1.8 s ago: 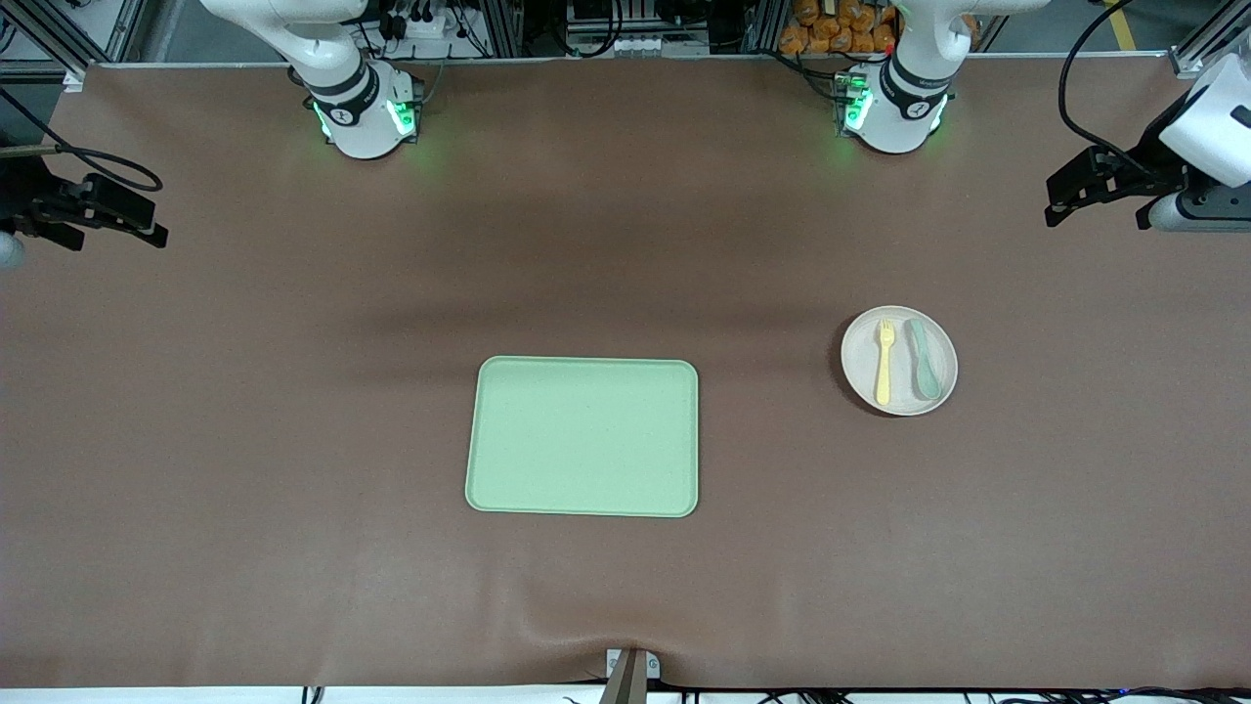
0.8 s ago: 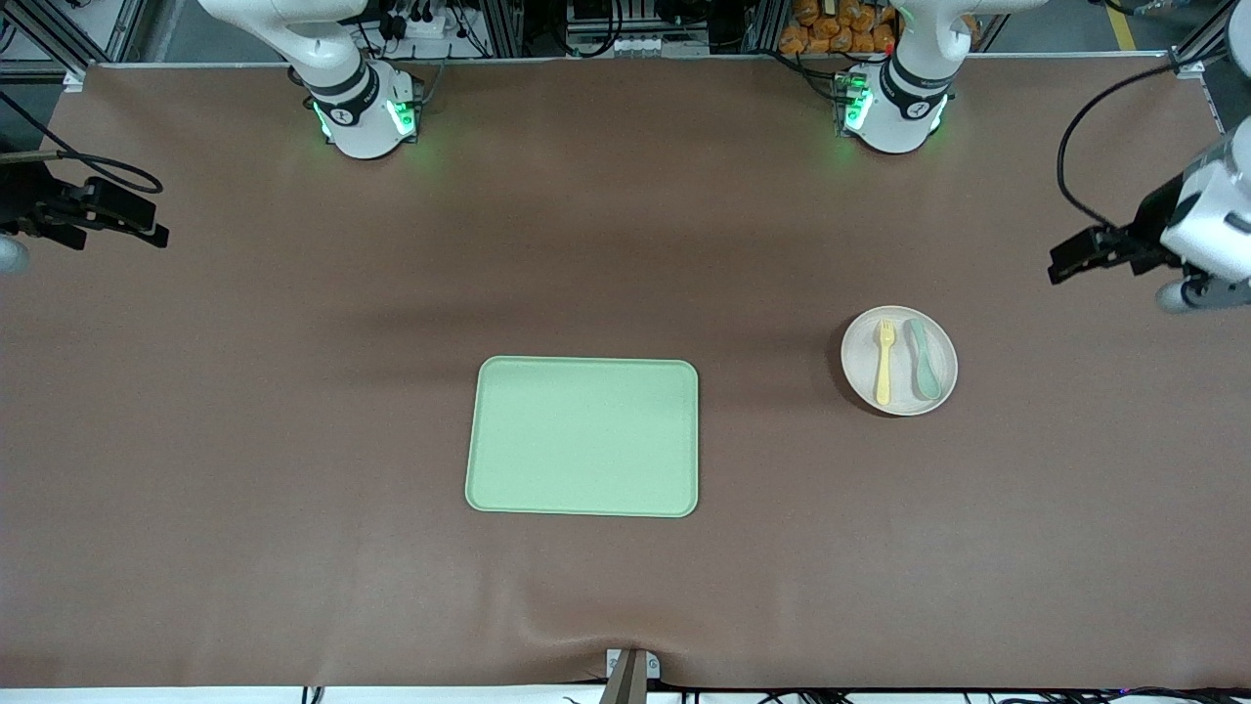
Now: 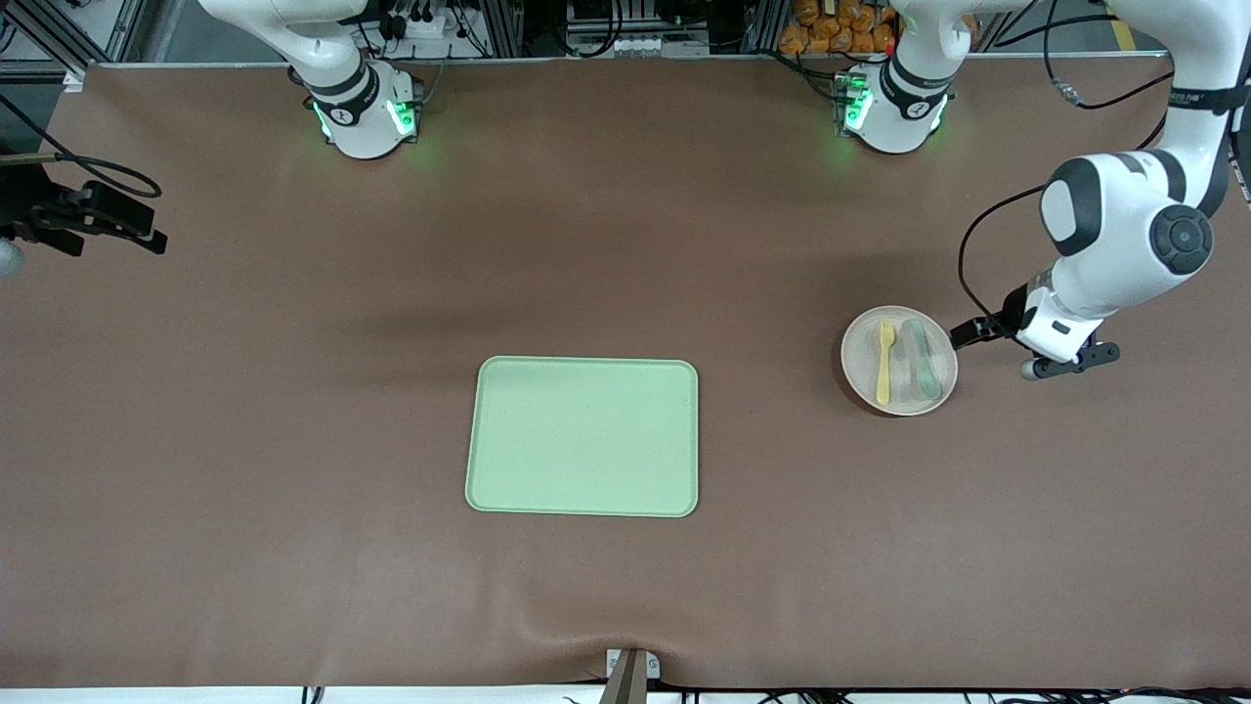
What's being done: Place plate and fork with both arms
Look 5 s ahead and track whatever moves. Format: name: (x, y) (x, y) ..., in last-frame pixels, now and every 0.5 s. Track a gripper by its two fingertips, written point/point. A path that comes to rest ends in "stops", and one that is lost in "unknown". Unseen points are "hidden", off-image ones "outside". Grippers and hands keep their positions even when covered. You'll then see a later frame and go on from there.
round beige plate: (899, 360) (899, 360) (887, 368) (875, 375) (852, 386) (744, 407) (648, 423) (624, 426) stops
yellow fork: (884, 360) (883, 360) (874, 368) (865, 377) (844, 388) (737, 410) (640, 426) (617, 426) stops
pale green spoon: (923, 360) (922, 360) (912, 366) (902, 372) (880, 383) (774, 405) (677, 423) (651, 426) stops
robot's left gripper: (956, 344)/(1003, 333) (944, 359)/(978, 349) (945, 361)/(974, 353) (942, 357)/(947, 355) (906, 374)/(908, 373) (831, 404)/(833, 404) (691, 416)/(693, 416) (670, 422)/(676, 422) (656, 429)/(698, 428) (783, 406)/(844, 401) (948, 349)/(1015, 345)
robot's right gripper: (85, 249)/(162, 246) (85, 249)/(162, 247) (85, 249)/(162, 247) (87, 250)/(164, 247) (92, 251)/(168, 249) (93, 252)/(169, 249) (95, 253)/(170, 251) (116, 270)/(189, 268) (170, 316)/(242, 310) (273, 349)/(342, 345) (364, 388)/(430, 387)

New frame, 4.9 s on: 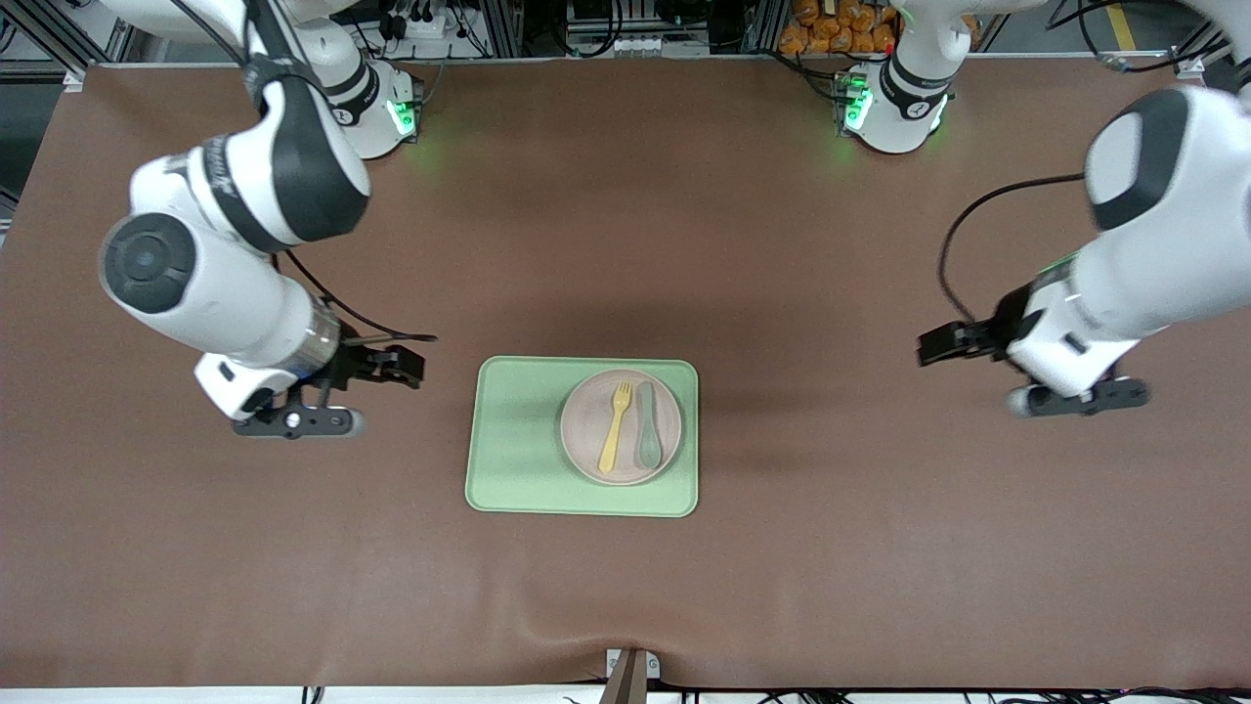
yellow fork: (616, 426) (616, 426) (616, 426) (616, 426) (616, 426) (616, 426) (616, 426) (614, 430) (611, 434) (590, 438) (544, 446)
robot's left gripper: (927, 357)/(993, 352) (1013, 311)/(1085, 311) (1029, 291)/(1104, 289) (1040, 285)/(1115, 282) (1036, 280)/(1113, 284) (1031, 274)/(1107, 278) (1029, 273)/(1105, 277) (1027, 273)/(1103, 277) (1026, 273)/(1102, 277) (1025, 273)/(1100, 277) (1035, 259)/(1113, 264)
robot's right gripper: (350, 384)/(416, 382) (471, 406)/(533, 409) (546, 428)/(602, 433) (581, 417)/(627, 423) (582, 415)/(619, 424) (597, 402)/(632, 411) (599, 400)/(630, 409) (605, 403)/(625, 409) (609, 405)/(624, 410) (593, 414)/(609, 418) (535, 418)/(551, 421)

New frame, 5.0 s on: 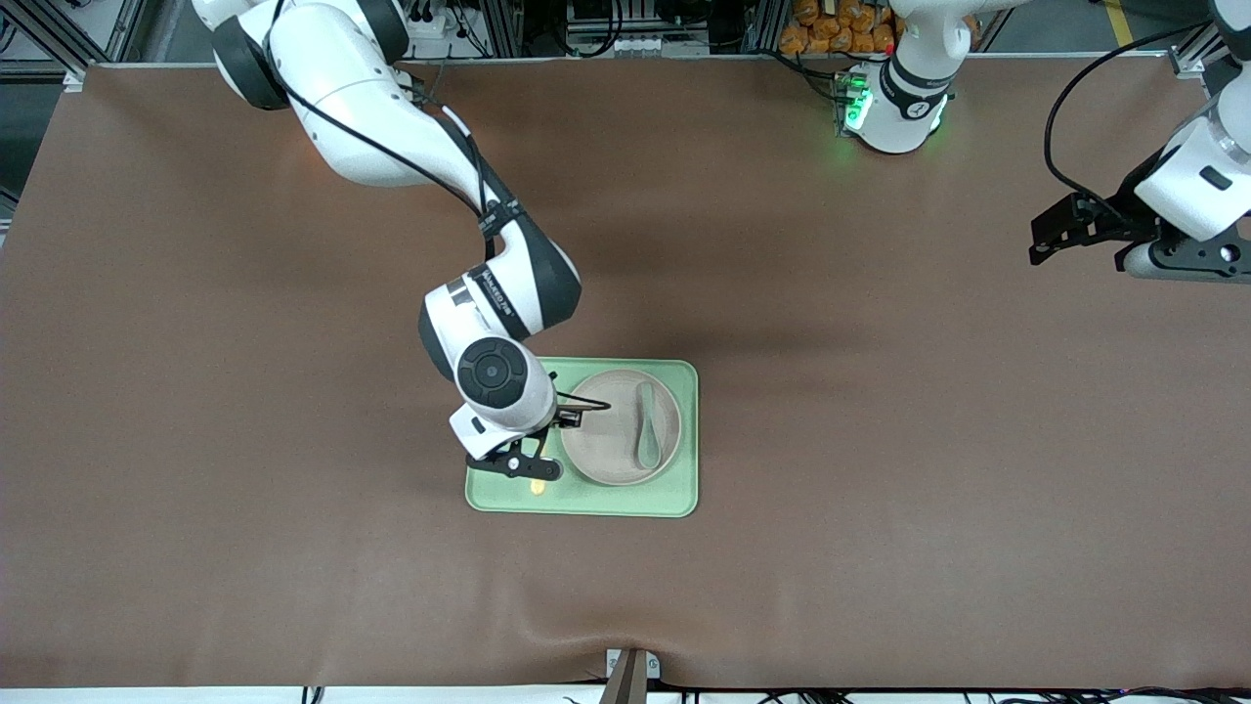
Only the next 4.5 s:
yellow fork: (543, 446) (530, 440) stops
robot's left gripper: (1035, 259)/(1113, 264) (1053, 226)/(1136, 231) (1074, 214)/(1158, 214) stops
robot's right gripper: (535, 418)/(551, 421) (518, 416)/(534, 417) (505, 414)/(520, 415) (508, 413)/(526, 414) (496, 416)/(529, 418) (428, 405)/(480, 410) (363, 380)/(424, 389) (287, 364)/(353, 371) (190, 318)/(266, 316) (113, 278)/(196, 275)

